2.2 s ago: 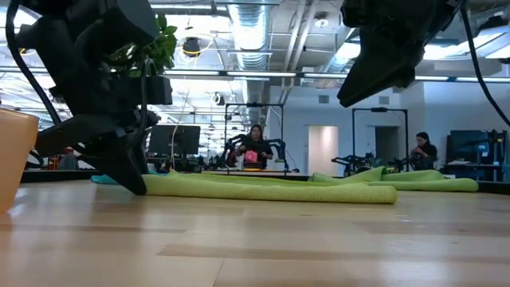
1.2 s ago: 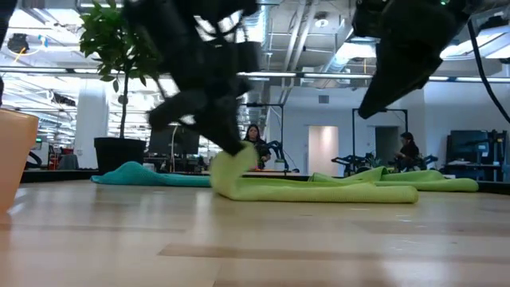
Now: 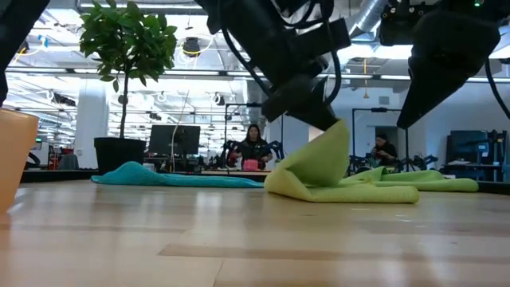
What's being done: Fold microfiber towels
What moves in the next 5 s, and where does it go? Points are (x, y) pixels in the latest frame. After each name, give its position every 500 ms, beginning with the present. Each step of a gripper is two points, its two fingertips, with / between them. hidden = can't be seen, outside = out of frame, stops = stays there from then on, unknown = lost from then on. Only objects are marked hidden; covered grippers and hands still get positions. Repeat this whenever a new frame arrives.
yellow-green microfiber towel: (335, 175) (338, 181) (342, 186) (343, 187) (343, 187) (343, 187) (345, 187) (349, 187) (354, 187) (354, 186) (301, 180)
robot's left gripper: (340, 133)/(340, 133) (347, 128)/(347, 129) (346, 125)/(348, 131) (255, 145)/(258, 145) (235, 158)/(244, 152) (252, 173)/(262, 166) (268, 193)/(277, 186) (285, 189)/(295, 180) (285, 186)/(295, 178) (288, 181)/(288, 181) (247, 150)/(247, 150)

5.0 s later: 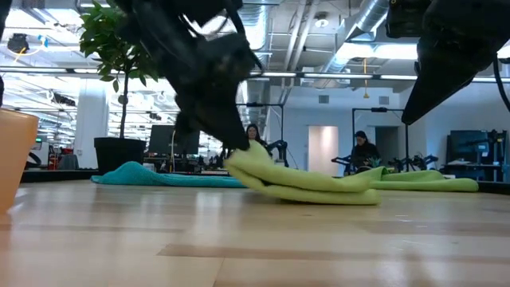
yellow-green microfiber towel: (301, 180) (195, 159) (107, 151) (33, 142) (20, 128) hidden hidden hidden hidden hidden hidden
robot's left gripper: (247, 150)/(247, 150) (175, 103)/(175, 103) (66, 46)/(66, 46) outside outside outside outside outside outside (61, 93)/(69, 92) (88, 99)/(98, 100)
robot's right gripper: (404, 119)/(404, 121) (402, 118)/(402, 120) (398, 116)/(398, 117) (379, 90)/(377, 95) (365, 65)/(362, 74) (365, 65)/(362, 74) (365, 64)/(361, 74) (358, 64)/(355, 73) (310, 100)/(312, 102) (296, 132)/(295, 129) (275, 175)/(271, 170)

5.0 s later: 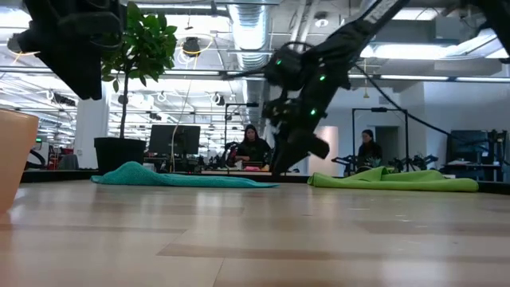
teal microfiber towel: (177, 179) (177, 179) (177, 179) (177, 179) (177, 179) (179, 178) (191, 177) (203, 176) stops
robot's left gripper: (88, 99)/(98, 100) (94, 98)/(104, 98) (96, 97)/(107, 97) (100, 96)/(111, 96) (101, 96)/(112, 96) (102, 96)/(113, 96) (103, 109)/(112, 110) (162, 133)/(169, 132) (177, 151)/(182, 149) (185, 172)/(190, 174) (184, 173)/(189, 175)
robot's right gripper: (275, 175)/(271, 170) (270, 179)/(267, 174) (272, 179)/(268, 176) (277, 184)/(273, 181) (273, 182)/(270, 178) (275, 195)/(272, 191) (281, 180)/(281, 180) (284, 152)/(284, 152) stops

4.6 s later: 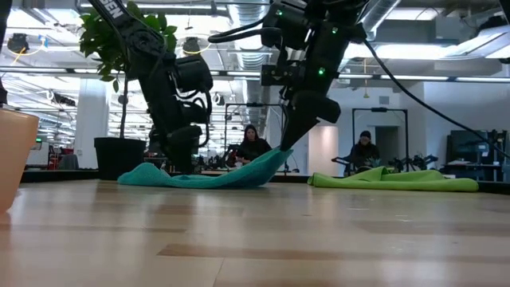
teal microfiber towel: (206, 176) (206, 177) (212, 172) (220, 162) (229, 153) (233, 145) (237, 137) (239, 134) (235, 157) (233, 169) (236, 171)
robot's left gripper: (185, 172)/(190, 174) (185, 173)/(190, 176) (189, 182)/(193, 185) (180, 164)/(181, 164) (151, 139)/(151, 139) (170, 82)/(170, 82) (184, 50)/(184, 50) (159, 83)/(159, 83) (115, 126)/(115, 126) (118, 157)/(118, 157) (147, 152)/(147, 152)
robot's right gripper: (284, 148)/(284, 148) (284, 148)/(284, 148) (285, 149)/(285, 149) (302, 150)/(302, 150) (312, 120)/(312, 120) (303, 81)/(303, 81) (306, 56)/(306, 56) (326, 92)/(326, 92) (343, 126)/(343, 126) (340, 142)/(340, 142) (317, 159)/(317, 159)

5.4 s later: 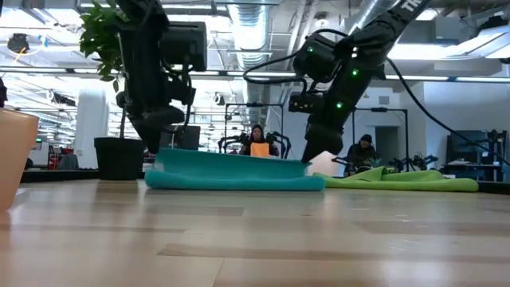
teal microfiber towel: (235, 174) (239, 178) (241, 181) (241, 182) (241, 182) (241, 182) (243, 182) (246, 179) (254, 174) (264, 170) (273, 169)
robot's left gripper: (150, 154)/(150, 154) (167, 154)/(167, 154) (162, 169)/(165, 175) (155, 152)/(155, 155) (173, 165)/(170, 170) (167, 170)/(165, 177) (164, 181)/(162, 188) (190, 163)/(190, 163) (230, 135)/(230, 135) (255, 127)/(255, 127) (284, 138)/(284, 138)
robot's right gripper: (305, 162)/(305, 161) (309, 162)/(309, 161) (307, 163)/(309, 157) (306, 136)/(308, 132) (309, 121)/(309, 119) (311, 122)/(311, 120) (311, 122)/(311, 120) (320, 126)/(320, 123) (325, 115)/(325, 113) (326, 111)/(327, 109) (329, 113)/(329, 111)

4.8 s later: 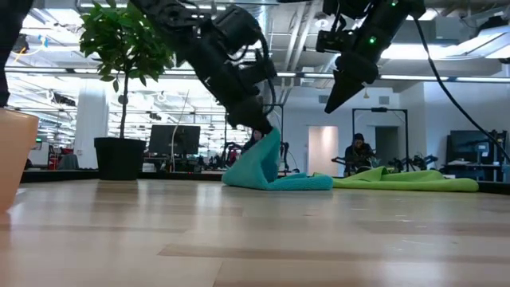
teal microfiber towel: (270, 170) (277, 167) (277, 168) (280, 167) (282, 166) (283, 166) (284, 171) (285, 176) stops
robot's left gripper: (274, 134)/(274, 134) (290, 124)/(290, 124) (293, 132)/(293, 132) (295, 124)/(295, 124) (299, 125)/(299, 125) (298, 124)/(300, 126) (293, 116)/(298, 120) (283, 113)/(288, 117) (248, 148)/(248, 150) (255, 172)/(250, 179) (259, 176)/(253, 185)

